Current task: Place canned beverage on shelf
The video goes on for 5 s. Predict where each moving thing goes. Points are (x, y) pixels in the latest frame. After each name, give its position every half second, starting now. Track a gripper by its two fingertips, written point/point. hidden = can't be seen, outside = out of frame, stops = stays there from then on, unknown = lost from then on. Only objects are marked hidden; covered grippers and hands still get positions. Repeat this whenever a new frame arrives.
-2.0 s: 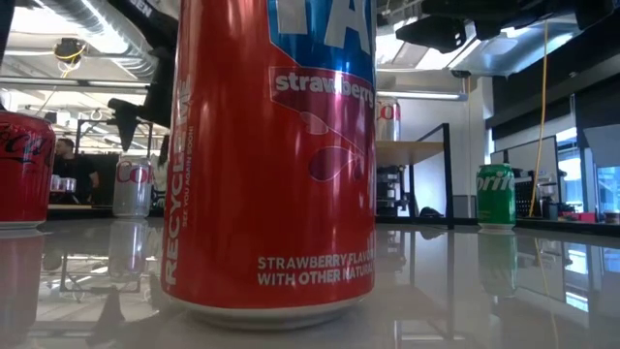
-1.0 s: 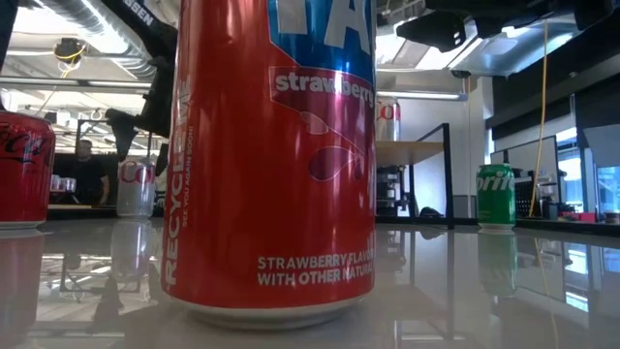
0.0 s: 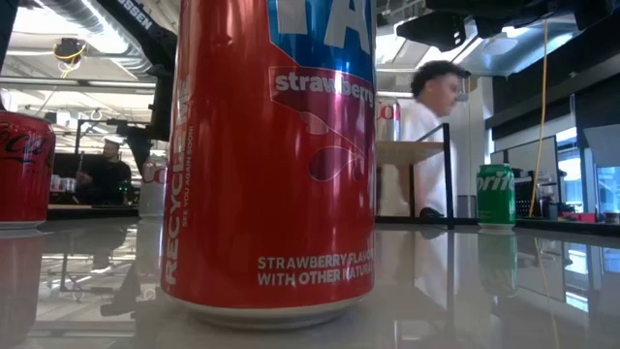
silver Diet Coke can: (159, 186) (155, 182) (165, 114) (182, 64) hidden hidden hidden (366, 141) (356, 159) (355, 170) (356, 172)
robot's left gripper: (145, 176)/(173, 182) (142, 170)/(165, 175) (151, 108)/(173, 111) (196, 49)/(214, 38) (253, 29)/(265, 6) (329, 26)/outside (362, 105)/(383, 71) (334, 130)/(349, 107) (333, 158)/(347, 142) (343, 144)/(361, 120) (336, 108)/(350, 82)
robot's right gripper: (425, 5)/(397, 34) (425, 5)/(397, 35) (422, 14)/(396, 41) (423, 4)/(397, 42) outside/(415, 43) outside/(478, 41) outside/(555, 48) outside/(543, 68) outside/(539, 68) stops

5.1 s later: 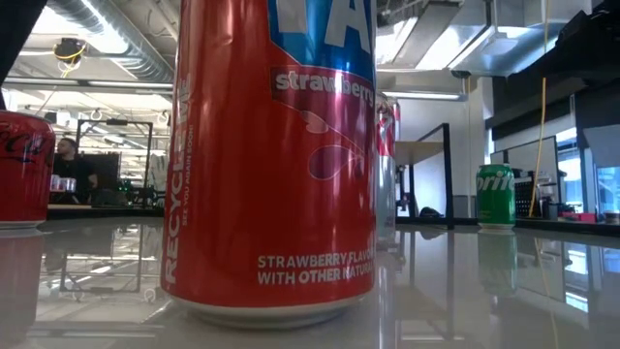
silver Diet Coke can: (356, 172) (356, 172) (359, 171) (371, 169) (372, 171) (376, 172) (381, 172) (382, 173) (391, 173) (394, 174) (397, 169)
robot's left gripper: (317, 101)/(324, 80) (271, 90)/(264, 76) (288, 165)/(286, 164) (334, 163)/(330, 153) (332, 163)/(320, 147) (336, 160)/(337, 151) (343, 155)/(326, 128) (318, 179)/(316, 179) (351, 154)/(346, 140) (357, 145)/(346, 121) (334, 158)/(315, 128)
robot's right gripper: outside/(533, 73) (511, 69)/(477, 113) (410, 122)/(419, 135) (396, 131)/(410, 139) (411, 128)/(422, 129) (410, 136)/(420, 143) (416, 147)/(424, 143) (402, 161)/(418, 168) (372, 164)/(403, 169) (355, 174)/(387, 174) (364, 147)/(387, 145)

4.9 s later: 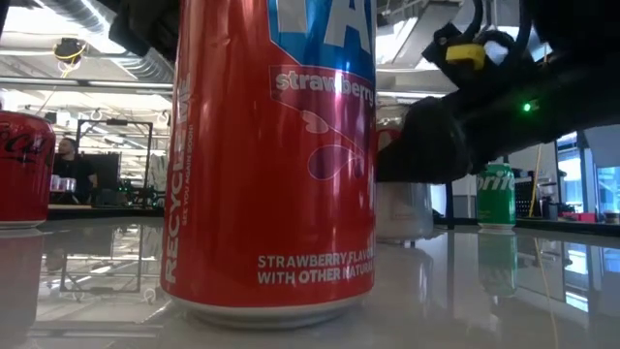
silver Diet Coke can: (396, 174) (399, 149) (403, 123) (406, 97) (404, 103) (398, 108) stops
robot's left gripper: (338, 159)/(319, 131) (328, 145)/(319, 122) (329, 144)/(321, 119) (329, 144)/(321, 119) (329, 144)/(321, 119) (329, 144)/(321, 119) (329, 144)/(321, 119) (329, 144)/(321, 119) (330, 144)/(321, 119) (332, 140)/(324, 114) (338, 132)/(332, 99)
robot's right gripper: (361, 165)/(384, 161) (379, 62)/(401, 66) (386, 62)/(408, 63) (387, 95)/(410, 96) (388, 107)/(410, 111) (381, 114)/(404, 117) (378, 116)/(404, 119) (378, 111)/(407, 114) (382, 93)/(411, 99) (374, 68)/(400, 78) (392, 12)/(414, 24)

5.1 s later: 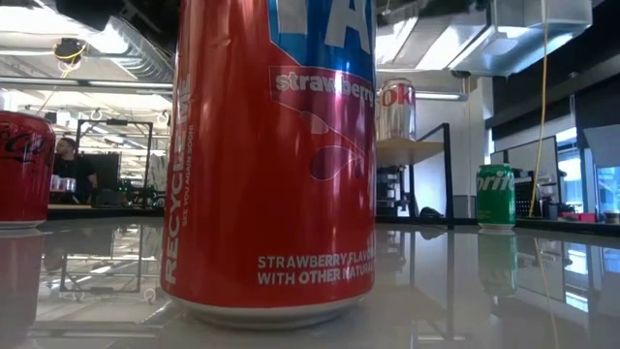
robot's left gripper: (337, 130)/(333, 98) (317, 52)/(321, 4) (321, 80)/(333, 51) (308, 95)/(315, 74) (324, 137)/(330, 126) (326, 157)/(331, 147) (324, 173)/(329, 164) (329, 131)/(338, 120) (340, 68)/(352, 56) (338, 76)/(349, 62) (336, 93)/(346, 85)
robot's right gripper: (402, 3)/(422, 16) (448, 26)/(454, 45) (436, 18)/(433, 39) outside/(427, 4) (435, 6)/(428, 24) (435, 6)/(428, 27) (436, 8)/(428, 28) (436, 8)/(428, 28) (436, 8)/(428, 28) (436, 8)/(428, 28) (436, 20)/(430, 36)

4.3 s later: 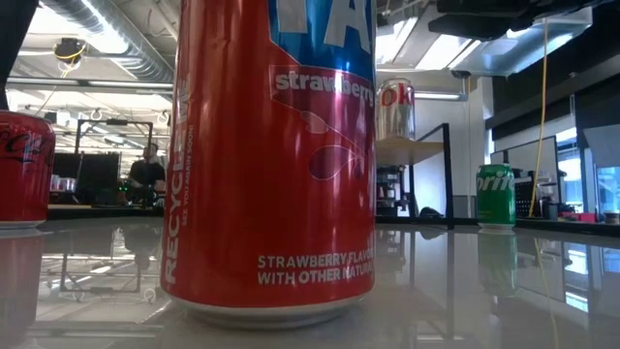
robot's left gripper: (334, 78)/(345, 67) (342, 80)/(353, 69) (336, 102)/(344, 93) (344, 114)/(351, 107) (344, 114)/(350, 109) (344, 115)/(352, 110) (347, 112)/(356, 107) (342, 88)/(353, 86) (331, 43)/(340, 35) (281, 12)/outside outside
robot's right gripper: (436, 10)/(428, 30) (435, 11)/(429, 30) (434, 25)/(429, 39) (434, 28)/(428, 41) (434, 29)/(429, 42) (434, 29)/(429, 42) (434, 29)/(429, 42) (435, 31)/(429, 43) (435, 30)/(429, 43) (435, 30)/(429, 42) (435, 22)/(428, 38)

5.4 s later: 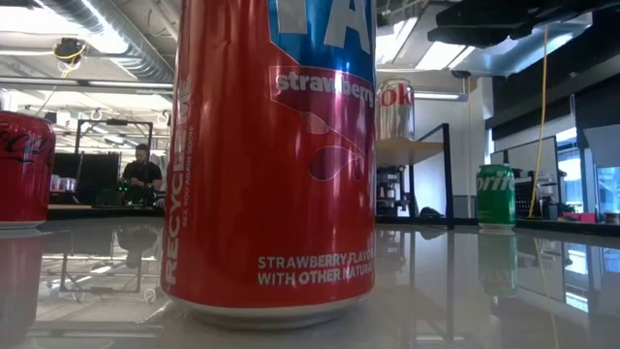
robot's left gripper: outside outside (172, 9)/outside (143, 40)/(141, 23) (114, 75)/(110, 67) (95, 79)/(94, 69) (79, 88)/(78, 77) (65, 96)/(59, 84) (29, 111)/(15, 106) (20, 135)/(2, 134) (25, 137)/(8, 135)
robot's right gripper: (435, 23)/(428, 39) (434, 21)/(428, 38) (433, 16)/(427, 35) (434, 17)/(427, 35) (435, 27)/(429, 41) (434, 33)/(430, 45) (433, 18)/(429, 35) outside/(438, 13) outside/(439, 18) stops

